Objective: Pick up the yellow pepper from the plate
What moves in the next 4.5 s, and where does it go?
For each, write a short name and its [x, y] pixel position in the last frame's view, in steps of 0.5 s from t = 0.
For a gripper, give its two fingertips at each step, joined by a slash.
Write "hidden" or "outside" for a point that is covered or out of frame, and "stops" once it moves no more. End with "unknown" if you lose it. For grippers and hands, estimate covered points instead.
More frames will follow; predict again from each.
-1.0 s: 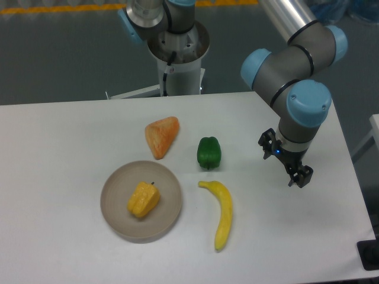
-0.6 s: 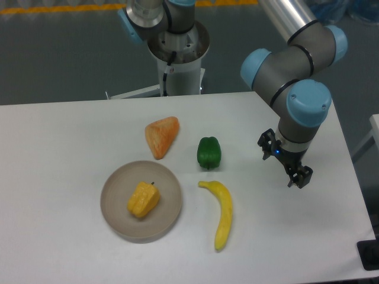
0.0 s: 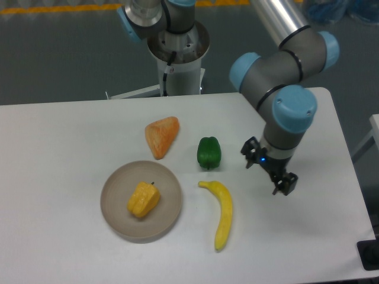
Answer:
yellow bell pepper: [143, 199] [143, 199] [143, 199] [143, 199] [143, 199] [141, 200] [160, 195] [221, 177] [258, 166] [277, 161]
gripper: [275, 191]/[250, 167] [223, 201]/[199, 178] [167, 198]/[139, 181] [156, 203]/[126, 192] [153, 204]/[124, 193] [147, 201]/[132, 195] [154, 196]/[149, 194] [222, 177]/[217, 175] [271, 164]/[267, 161] [280, 162]/[276, 158]

